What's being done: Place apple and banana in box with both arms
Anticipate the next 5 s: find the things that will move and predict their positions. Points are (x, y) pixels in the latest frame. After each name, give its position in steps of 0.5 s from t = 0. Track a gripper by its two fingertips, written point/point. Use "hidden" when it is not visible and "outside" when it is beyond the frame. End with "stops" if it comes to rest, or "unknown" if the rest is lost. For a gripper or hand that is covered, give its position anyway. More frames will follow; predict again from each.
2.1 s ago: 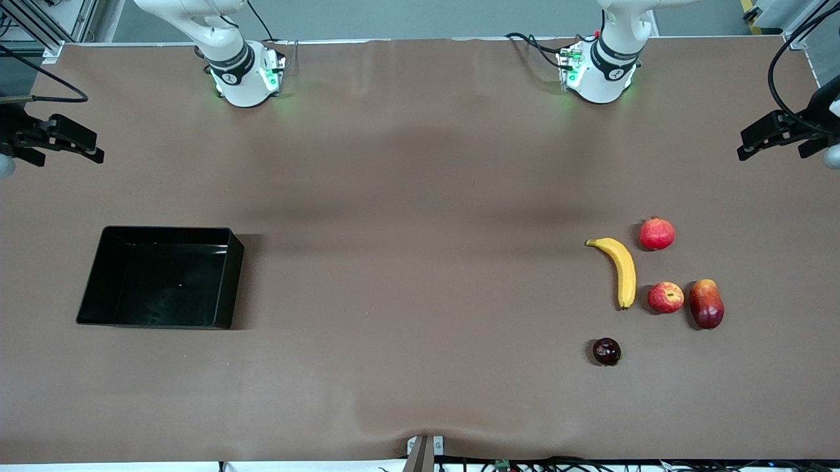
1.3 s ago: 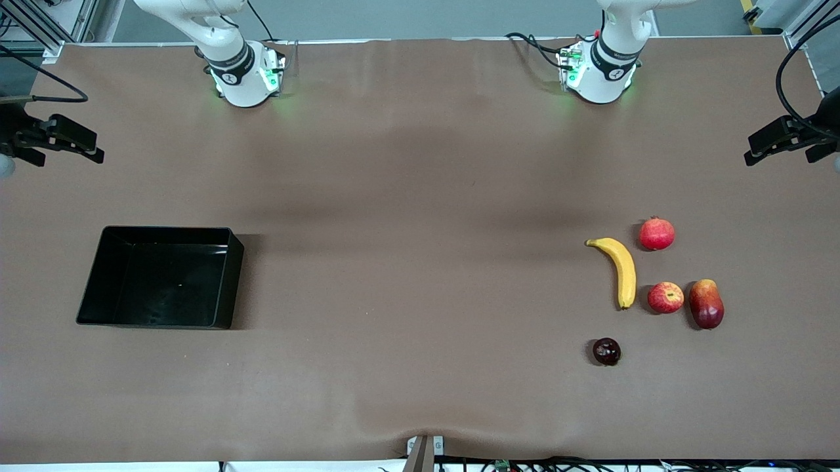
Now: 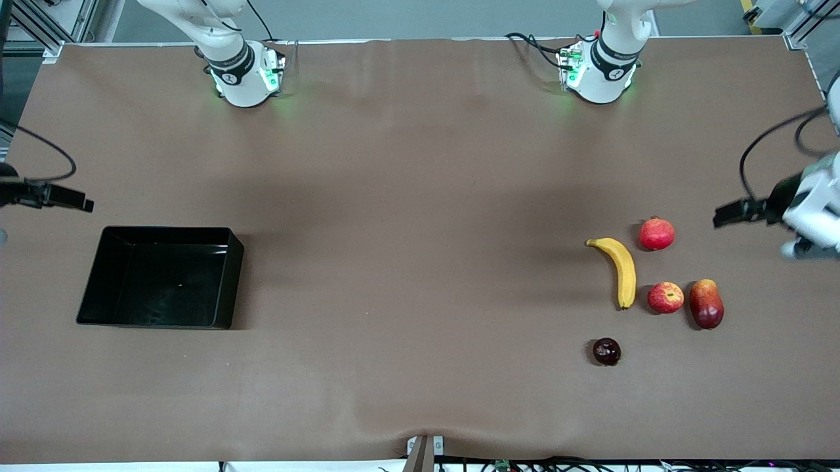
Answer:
black box: (160, 277) (160, 277) (160, 277) (160, 277) (160, 277) (161, 277) (159, 279) (149, 280) (158, 274) (190, 265) (286, 258)
red-yellow apple: (665, 298) (665, 298) (665, 298) (665, 298) (665, 298) (665, 298) (664, 298) (667, 298) (682, 299) (693, 280) (670, 270)
robot's left gripper: (716, 223)/(765, 220) (676, 284)/(715, 282) (671, 298)/(707, 294) (659, 298)/(694, 295) (654, 298)/(689, 295) (648, 302)/(682, 299) (646, 302)/(680, 299) (648, 302)/(676, 300) (665, 305)/(696, 303) (681, 285)/(714, 281) (652, 276)/(685, 271)
robot's right gripper: (44, 203)/(90, 207) (62, 246)/(102, 250) (70, 263)/(107, 264) (77, 274)/(112, 275) (91, 276)/(124, 277) (108, 277)/(119, 277) (109, 281)/(110, 281) (87, 281)/(88, 281) (104, 277)/(105, 277) (129, 272)/(130, 272) (217, 266)/(218, 266)

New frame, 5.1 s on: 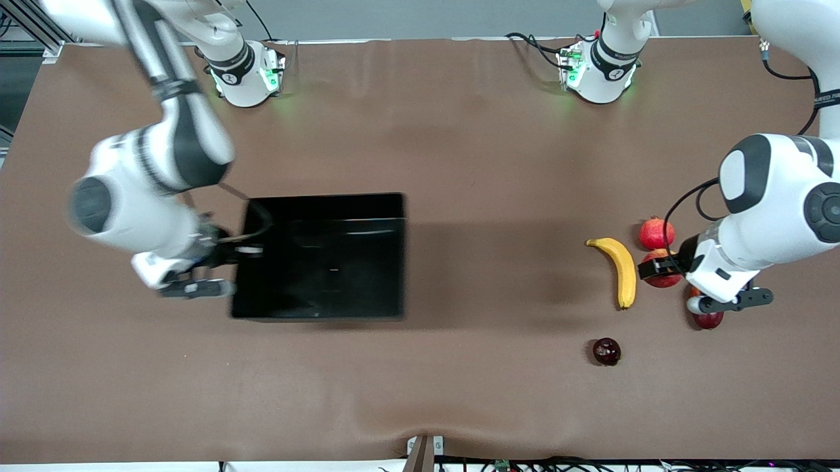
black box: (320, 257) (422, 241) (464, 232) stops
red-yellow apple: (660, 269) (635, 263) (594, 258) hidden hidden hidden hidden hidden (442, 252) stops
robot's left gripper: (642, 275)/(675, 270) (618, 268)/(651, 262) (578, 266)/(611, 257) (516, 258)/(546, 247) (465, 255)/(494, 243) (439, 255)/(465, 242) (432, 260)/(457, 247) (427, 260)/(456, 245) (446, 274)/(480, 257) (564, 272)/(604, 254) (622, 275)/(659, 261)
robot's right gripper: (255, 262)/(257, 262) (367, 237)/(368, 237) (408, 223)/(409, 223) (402, 233)/(414, 234) (383, 239)/(418, 242) (309, 254)/(348, 260) (242, 268)/(282, 274) (164, 266)/(205, 268) (132, 225)/(176, 224) (110, 176)/(159, 173) (75, 156)/(128, 151)

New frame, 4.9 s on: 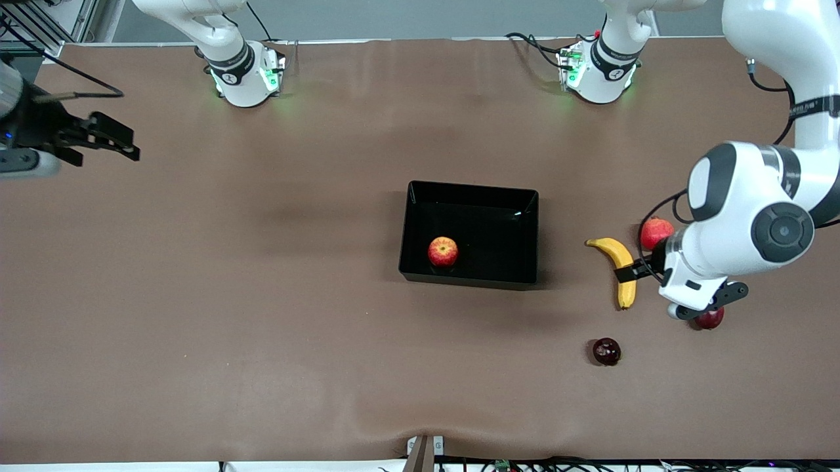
yellow banana: (619, 269) (619, 269) (619, 269) (620, 267) (621, 264) (545, 251) (497, 242) (493, 237) (495, 241) (493, 246) (492, 248)
robot's left gripper: (621, 273)/(660, 258) (609, 276)/(640, 263) (609, 275)/(636, 263) (615, 272)/(628, 266) (615, 264)/(629, 259) (531, 253)/(546, 246) (492, 241)/(505, 232) (489, 235)/(502, 226) (494, 241)/(507, 233) (490, 249)/(507, 238) (500, 262)/(532, 239)
robot's right gripper: (83, 160)/(135, 155) (79, 145)/(133, 141) (66, 151)/(122, 147) stops

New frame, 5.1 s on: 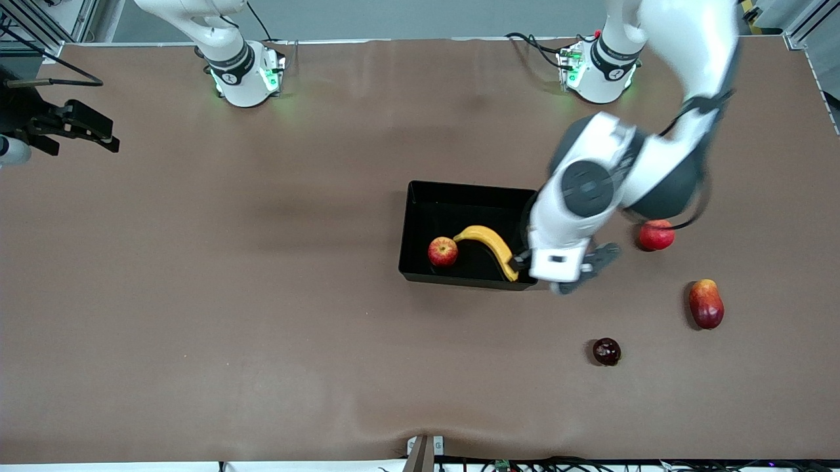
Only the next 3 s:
robot's left gripper: (521, 263)/(555, 238) (650, 260)/(693, 239) (706, 207)/(758, 188) (717, 169)/(772, 158) (699, 155)/(755, 149) (702, 153)/(758, 149) (707, 152)/(765, 148)

